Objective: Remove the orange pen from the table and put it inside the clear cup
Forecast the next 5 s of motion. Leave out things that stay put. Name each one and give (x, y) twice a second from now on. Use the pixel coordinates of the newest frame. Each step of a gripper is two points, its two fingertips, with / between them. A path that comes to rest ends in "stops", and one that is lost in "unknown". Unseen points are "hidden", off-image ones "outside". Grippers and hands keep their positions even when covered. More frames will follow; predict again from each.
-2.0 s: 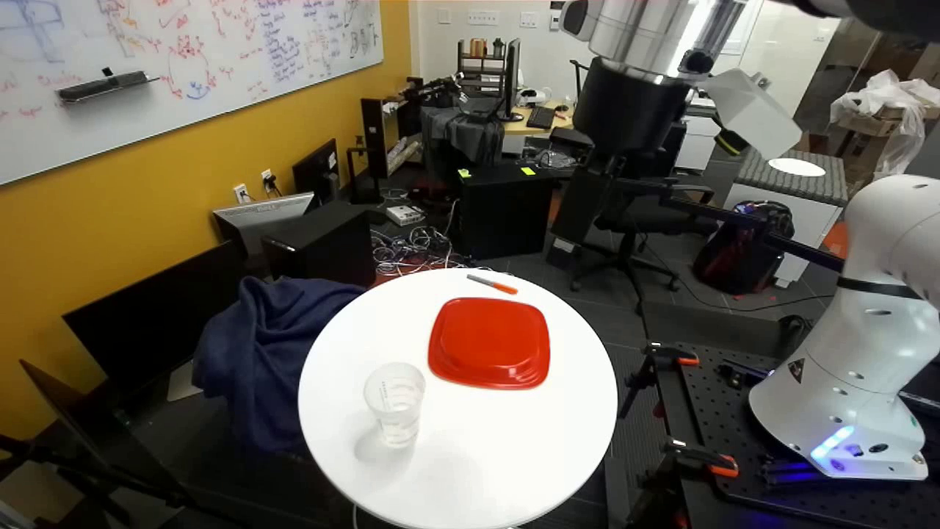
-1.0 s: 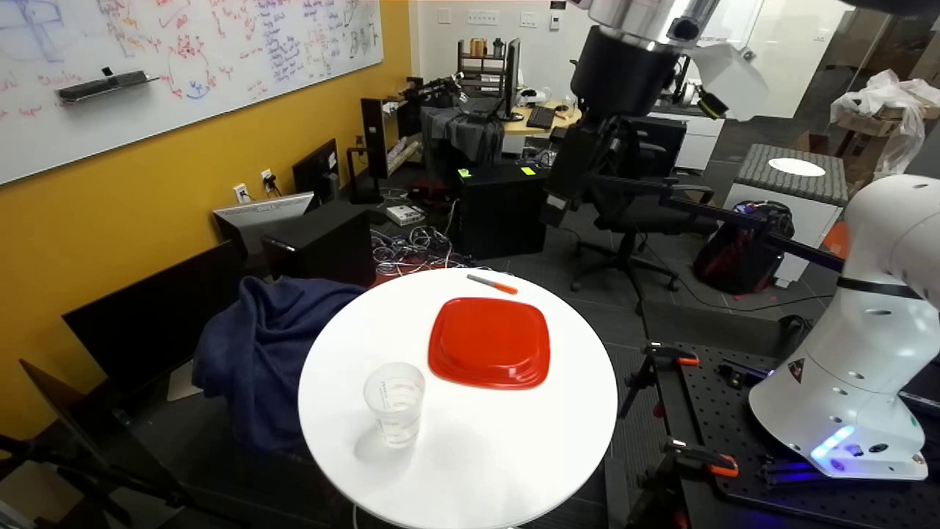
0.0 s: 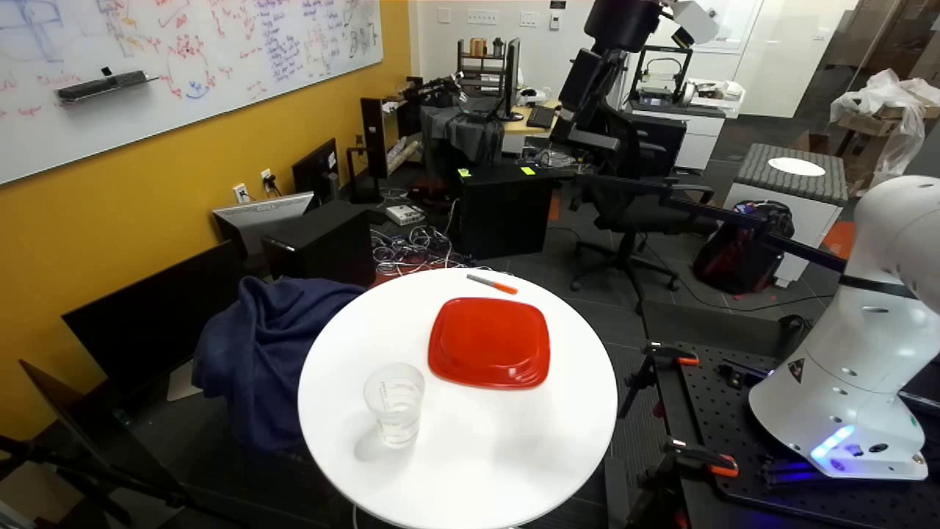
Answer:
gripper: (577, 124)/(558, 135) (566, 128)/(550, 138) (550, 146)/(531, 157) (537, 167)/(517, 180) (533, 187)/(512, 199) (533, 189)/(512, 201) (523, 205)/(501, 219) (503, 219)/(481, 235) (495, 234)/(473, 250) (496, 246)/(474, 262) (498, 256)/(476, 271)

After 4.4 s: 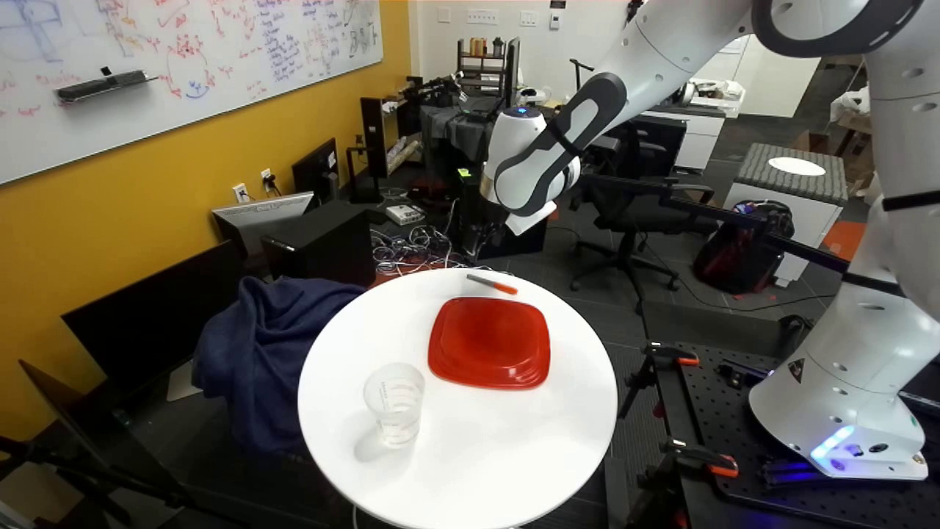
orange pen: (492, 284) (492, 284) (492, 284) (492, 284) (492, 284) (492, 284) (492, 284) (491, 286) (489, 285) (485, 271) (479, 251)
gripper: (495, 244)/(474, 259) (498, 255)/(477, 270) (495, 259)/(474, 274) (491, 262)/(471, 277) (489, 266)/(470, 281) (490, 272)/(472, 286) (487, 274)/(471, 287) (479, 277)/(475, 280) (478, 277)/(475, 279) (476, 263)/(473, 265) (468, 241)/(465, 244)

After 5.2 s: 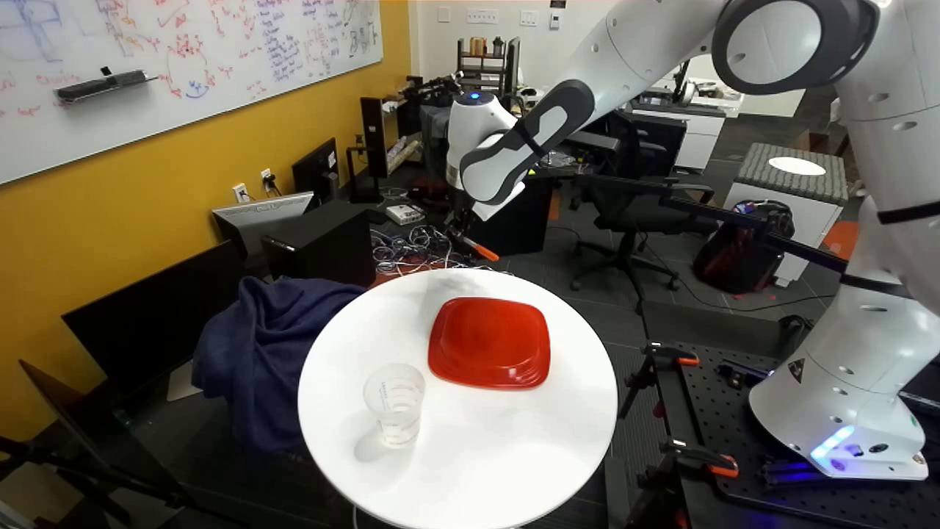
orange pen: (476, 247) (458, 236) (436, 230) (412, 230) (391, 234) (374, 243) (355, 254) (335, 266) (320, 273) (309, 281) (297, 302)
gripper: (463, 236)/(459, 238) (444, 223)/(441, 226) (417, 218)/(415, 222) (393, 216)/(391, 220) (361, 219)/(359, 224) (342, 229)/(339, 234) (345, 234)/(341, 239) (318, 246)/(315, 252) (304, 263)/(300, 269) (290, 259)/(286, 265) (273, 279)/(268, 285)

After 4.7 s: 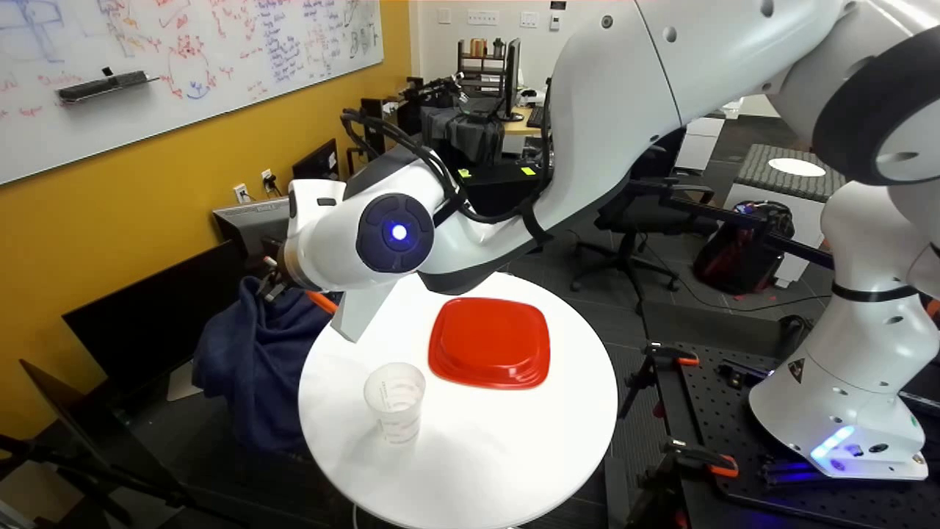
orange pen: (303, 288) (292, 314) (291, 331) (310, 345) (324, 353) (327, 354) (335, 358) (348, 367) (360, 375) stops
gripper: (280, 267)/(275, 273) (270, 292)/(264, 299) (265, 314)/(259, 321) (290, 326)/(284, 333) (305, 333)/(299, 341) (306, 334)/(301, 341) (305, 346)/(300, 354) (315, 360)/(310, 369) (337, 354)/(331, 362) (342, 344)/(337, 352) (335, 349)/(330, 357)

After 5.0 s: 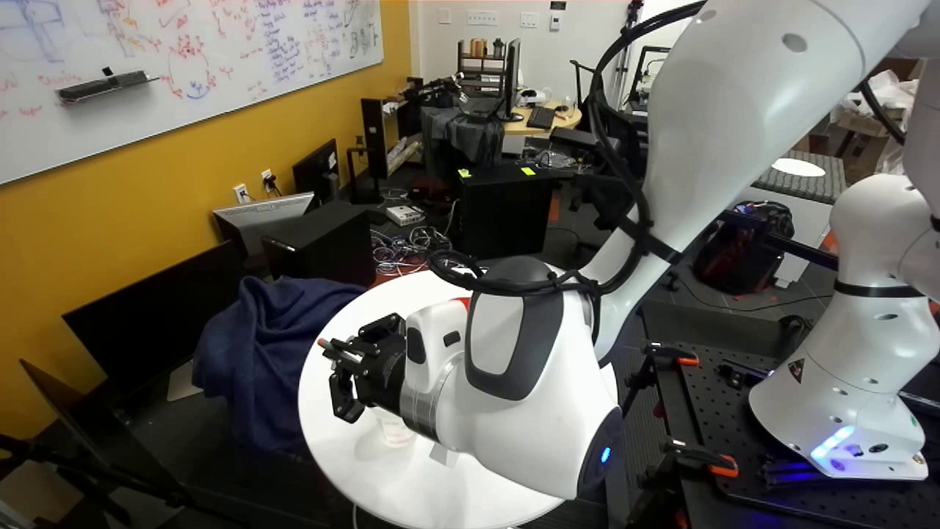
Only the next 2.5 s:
orange pen: (358, 372) (373, 385) (388, 399) (394, 404) stops
gripper: (335, 349)/(330, 357) (343, 360)/(335, 374) (355, 349)/(327, 398) (361, 356)/(324, 419) (380, 344)/(339, 407) (407, 321)/(364, 380)

